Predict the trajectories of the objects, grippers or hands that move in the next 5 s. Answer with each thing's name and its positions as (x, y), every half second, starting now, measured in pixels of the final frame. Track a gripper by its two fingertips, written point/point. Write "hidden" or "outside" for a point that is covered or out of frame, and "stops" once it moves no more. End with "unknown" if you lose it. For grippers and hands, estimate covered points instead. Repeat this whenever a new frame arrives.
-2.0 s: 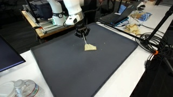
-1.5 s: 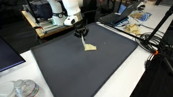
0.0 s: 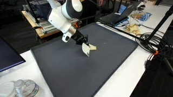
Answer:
white dough scraper: (86, 49) (85, 49) (86, 45) (86, 41) (88, 37) (89, 36) (89, 38) (90, 42) (90, 44) stops
gripper: (87, 45)/(88, 45) (87, 45)/(87, 45) (86, 44)/(87, 44) (86, 40)/(86, 40) (86, 36)/(87, 35) (87, 35)/(87, 35) (87, 37)/(87, 37) (88, 41)/(88, 41) stops

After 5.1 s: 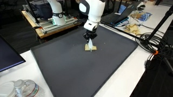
white dough scraper: (90, 44) (87, 45) (86, 39) (91, 36) (95, 34) (97, 36) (96, 39) (96, 41) (96, 43) stops
gripper: (88, 42)/(88, 42) (86, 43)/(86, 43) (85, 38)/(85, 38) (88, 35)/(88, 35) (92, 33)/(93, 33) (93, 36)/(94, 36) (92, 39)/(93, 39) (93, 41)/(93, 41) (92, 43)/(92, 43) stops

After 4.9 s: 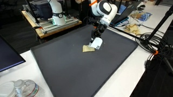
white dough scraper: (96, 43) (94, 45) (94, 46) (94, 46) (91, 48) (89, 51) (88, 53) (87, 54) (86, 54) (84, 49) (83, 45)
gripper: (92, 43)/(92, 43) (90, 44)/(91, 44) (90, 44)/(91, 44) (91, 43)/(92, 43) (88, 45)/(89, 45) (87, 47)/(88, 47) (88, 49)/(89, 49) (89, 49)/(89, 49) (88, 49)/(88, 49) (86, 47)/(86, 47) (87, 43)/(87, 43)

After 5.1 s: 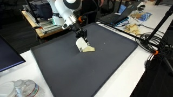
white dough scraper: (82, 44) (81, 42) (80, 41) (82, 40) (82, 39) (83, 38) (88, 34) (88, 39) (87, 43) (86, 45) (86, 46)
gripper: (87, 43)/(87, 42) (86, 42)/(86, 42) (84, 40)/(84, 40) (83, 40)/(83, 40) (79, 41)/(79, 40) (79, 38)/(79, 38) (84, 34)/(84, 34) (83, 39)/(83, 38) (83, 42)/(83, 42) (82, 44)/(83, 44) (82, 44)/(83, 44)

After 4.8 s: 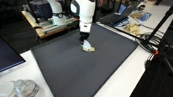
white dough scraper: (86, 46) (86, 46) (87, 46) (87, 46) (88, 47) (89, 47) stops

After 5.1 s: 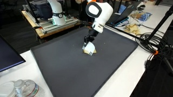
white dough scraper: (89, 48) (88, 49) (86, 49) (88, 45) (90, 43) (90, 45) (92, 47) (94, 47) (96, 48) (97, 49) (96, 50)
gripper: (85, 46)/(85, 46) (84, 47)/(84, 47) (82, 47)/(82, 47) (83, 42)/(84, 42) (86, 42)/(87, 42) (86, 44)/(87, 44) (89, 45)/(89, 45) (90, 45)/(90, 45) (91, 46)/(92, 46) (92, 48)/(92, 48) (91, 48)/(92, 48)

